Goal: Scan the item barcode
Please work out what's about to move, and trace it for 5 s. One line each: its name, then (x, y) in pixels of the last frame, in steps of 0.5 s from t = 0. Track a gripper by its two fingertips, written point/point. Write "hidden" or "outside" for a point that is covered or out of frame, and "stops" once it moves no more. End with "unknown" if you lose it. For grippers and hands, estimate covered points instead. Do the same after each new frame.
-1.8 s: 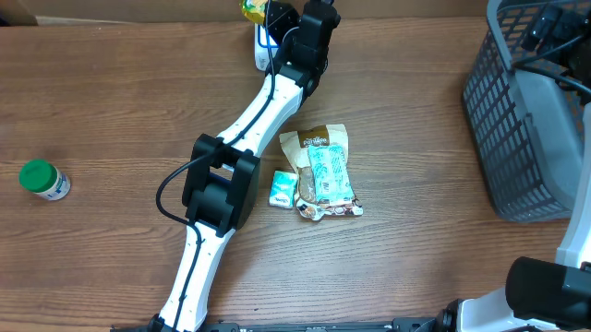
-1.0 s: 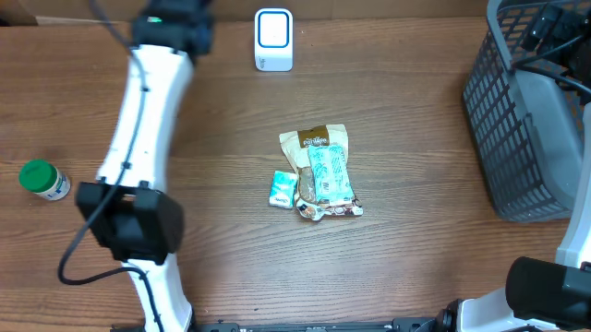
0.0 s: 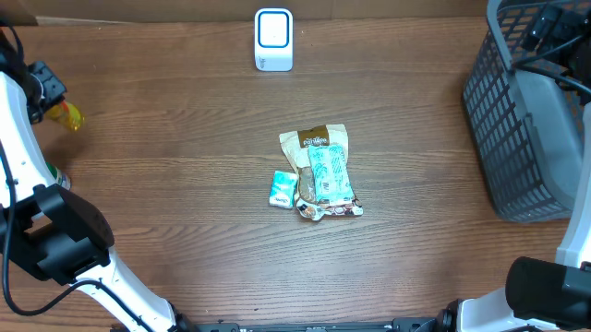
small bottle of yellow liquid: (55, 109) (62, 135) (61, 138) stops
robot's left gripper: (44, 108)/(55, 100) (50, 133)/(60, 126) (48, 138)/(59, 128) (51, 139)/(61, 130) (52, 146)/(68, 132) (33, 145)/(68, 113) (42, 115)/(76, 79) (185, 94)/(216, 79) (303, 130)/(328, 127) (309, 165)/(339, 164) (299, 169)/(343, 166)

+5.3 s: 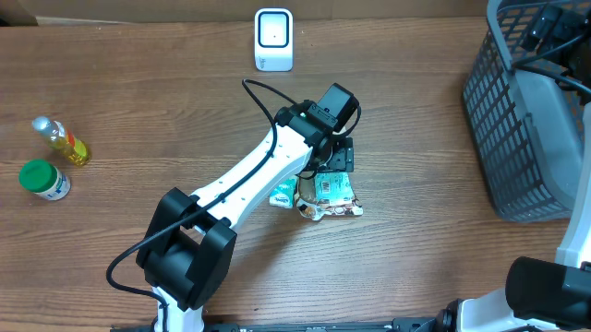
flat teal packet: (330, 172) (330, 172) (330, 172) (330, 172) (330, 172) (330, 173) (330, 173) (328, 172) (317, 168) (312, 164) (312, 164)
robot's left gripper: (308, 163)/(341, 160) (315, 162)/(335, 160) (308, 167)/(331, 163) (303, 170)/(333, 161) (303, 175)/(327, 165) (308, 181)/(330, 173) (318, 181)/(320, 180) (318, 177)/(318, 177) (303, 163)/(304, 163) (279, 154)/(279, 154) (286, 152)/(312, 150)

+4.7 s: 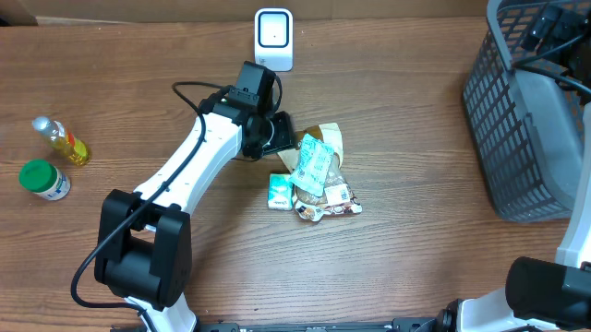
flat teal packet: (312, 164) (312, 165) (312, 165) (313, 164) (314, 165) (306, 155) (266, 135) (241, 160) (239, 178) stops
robot's left gripper: (276, 146)/(300, 140) (301, 158)/(318, 159) (290, 161)/(310, 162) (298, 168)/(303, 169) (294, 173)/(307, 173) (298, 162)/(299, 162) (248, 142)/(248, 142) (233, 175)/(234, 175) (219, 191)/(242, 183) (235, 171)/(244, 174) (227, 171)/(235, 174)

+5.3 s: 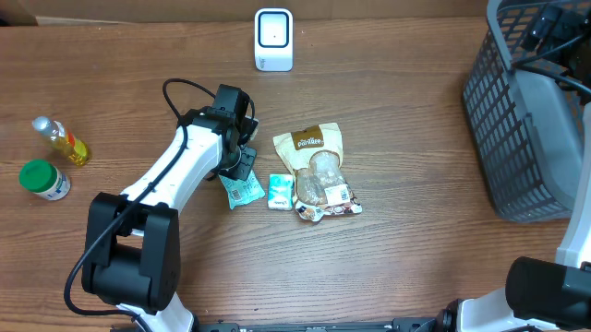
robot's left gripper: (232, 168)/(237, 170) (237, 180)/(242, 182) (240, 178)/(241, 178) (235, 167)/(235, 167) (232, 169)/(236, 169) (227, 177)/(241, 182) (240, 181)/(250, 186) (249, 186)/(250, 186) (255, 190)/(256, 190) (254, 194)/(256, 194) (254, 199)/(255, 199)

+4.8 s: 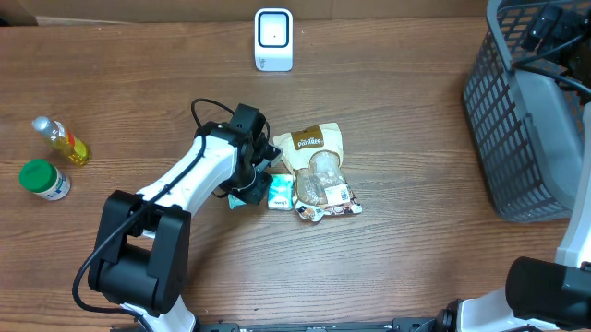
flat teal packet: (239, 180) (238, 174) (237, 170) stops
robot's left gripper: (253, 197)/(255, 198) (255, 186)/(258, 187) (252, 174)/(255, 175) (231, 179)/(239, 182) (234, 181)/(238, 182) (236, 182)/(236, 182) (234, 186)/(235, 186) (231, 195)/(236, 196) (232, 177)/(240, 178) (240, 178)/(249, 179) (240, 183)/(252, 184)

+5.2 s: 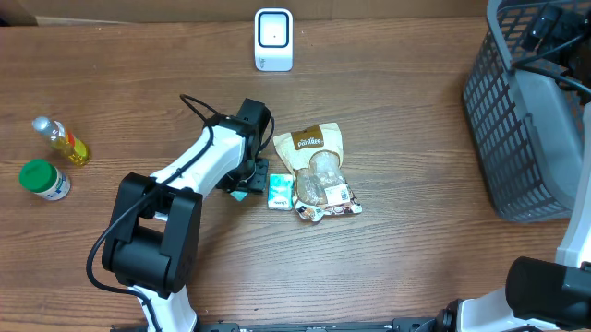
robot's left gripper: (231, 187)/(256, 190) (238, 180)/(254, 182) (243, 175)/(252, 176) (240, 177)/(257, 178) (239, 160)/(256, 162) (228, 178)/(237, 179) (222, 183)/(240, 185) (223, 134)/(257, 136) (196, 105)/(241, 106) (202, 118)/(244, 122) (210, 136)/(250, 140)

